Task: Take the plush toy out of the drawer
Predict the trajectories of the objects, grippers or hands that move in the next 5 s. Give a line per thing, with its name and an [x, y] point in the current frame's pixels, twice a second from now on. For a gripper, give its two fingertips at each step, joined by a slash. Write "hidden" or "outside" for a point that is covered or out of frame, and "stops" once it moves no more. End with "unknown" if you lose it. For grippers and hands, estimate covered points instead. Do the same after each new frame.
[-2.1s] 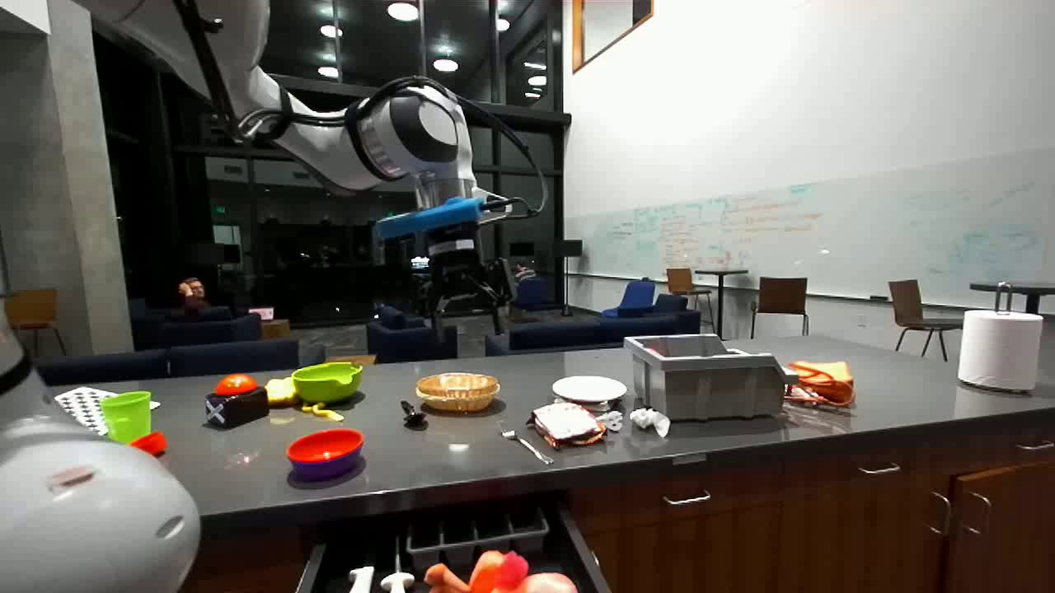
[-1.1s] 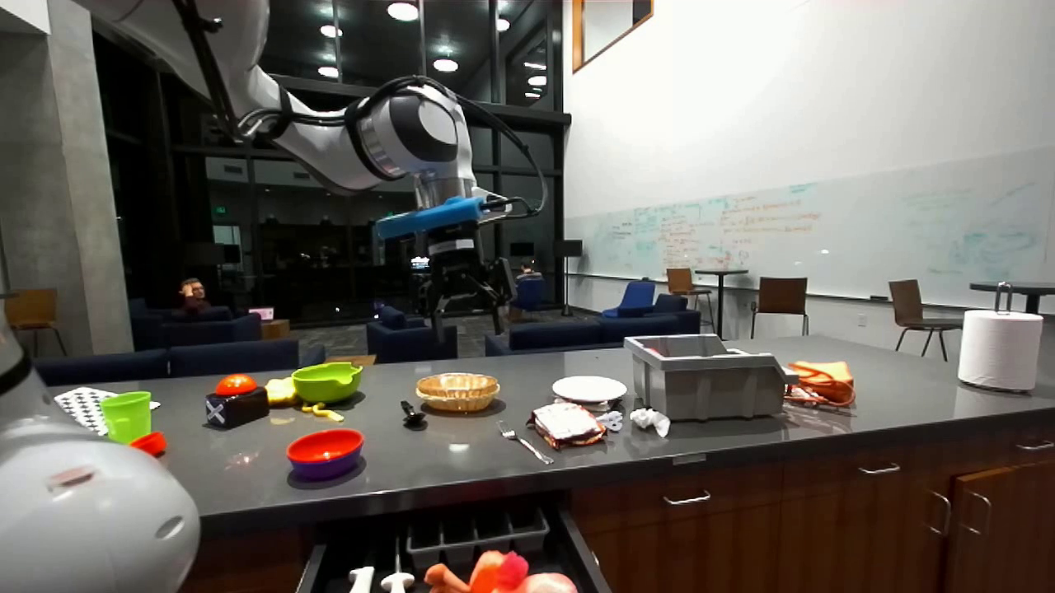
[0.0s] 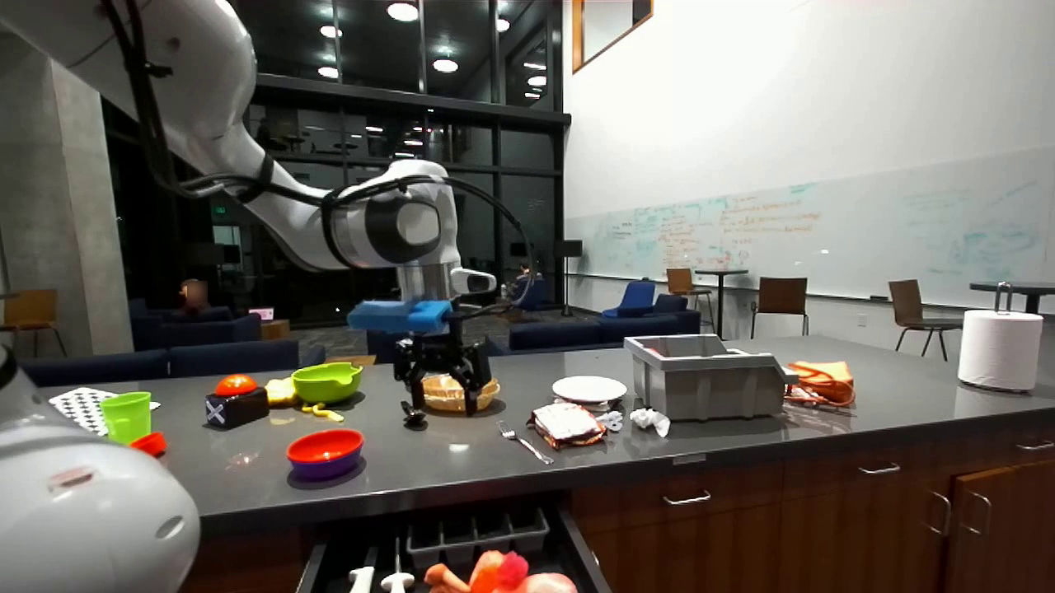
gripper: [471, 415]/[422, 409] [458, 479]/[422, 464] [458, 481]/[424, 465] [456, 503]/[437, 476] [453, 523]/[454, 485] [487, 569]/[504, 522] outside/[512, 565] outside/[505, 554] outside/[499, 543] stops

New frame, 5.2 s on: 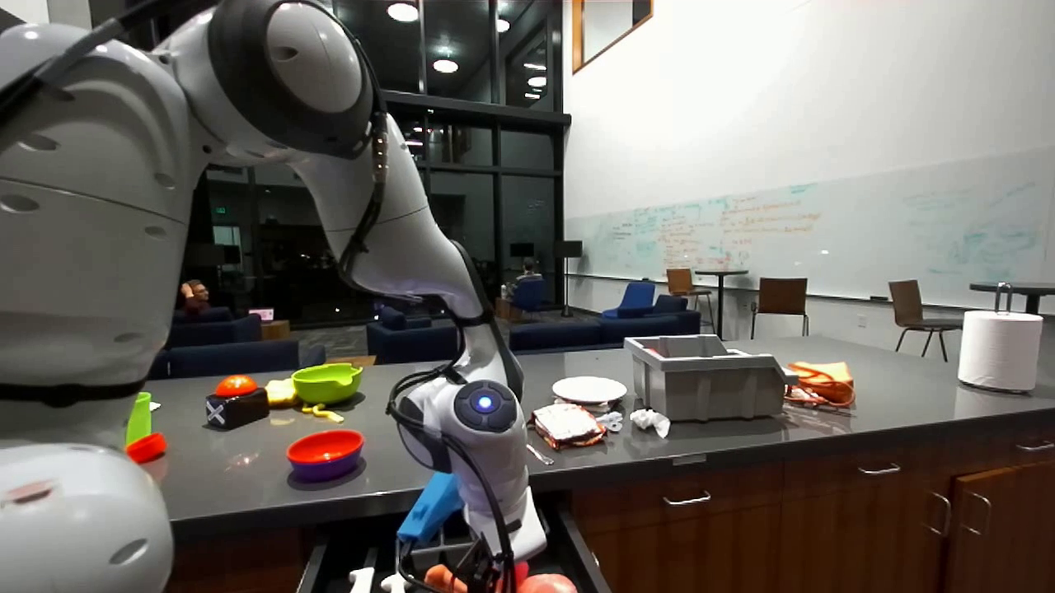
plush doll in orange and pink outfit: [503, 585] [503, 585] [503, 584] [507, 578] [509, 568] [516, 528] [510, 468] [484, 454] [454, 447] [430, 442] [425, 449]
gripper: outside/[511, 543] outside/[523, 556] outside/[524, 574] outside/[522, 579] [520, 582]/[524, 570] [525, 537]/[528, 525] [521, 475]/[523, 464] [494, 432]/[493, 422] [450, 428]/[449, 418] [432, 443]/[430, 433] [431, 452]/[428, 429]

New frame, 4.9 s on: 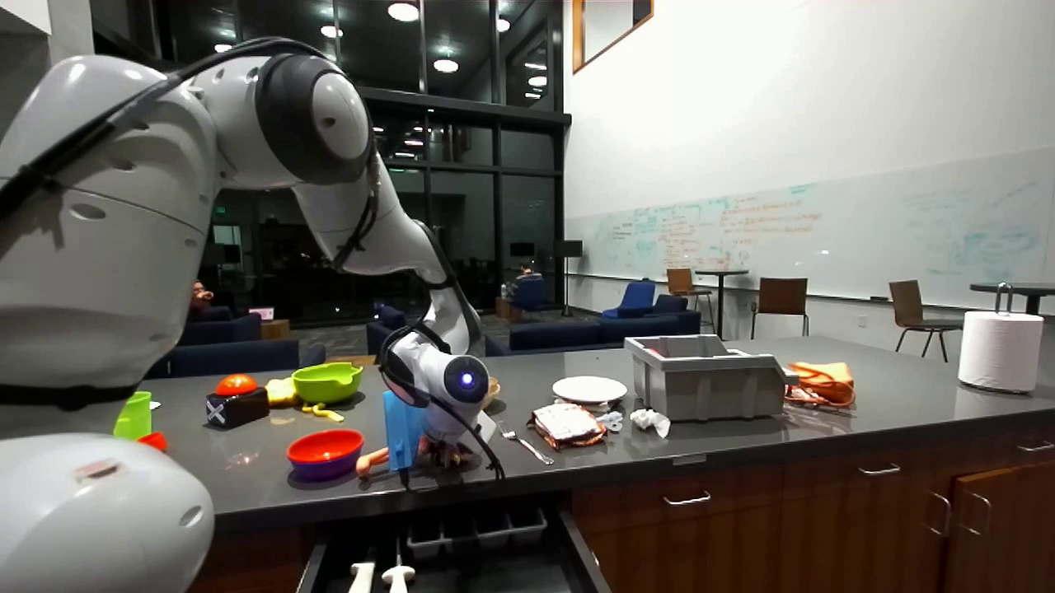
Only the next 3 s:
gripper: [431, 450]/[428, 432] [437, 453]/[430, 416] [446, 457]/[436, 418] [452, 465]/[441, 425] [451, 498]/[443, 453] [460, 494]/[453, 445] [459, 484]/[455, 433]

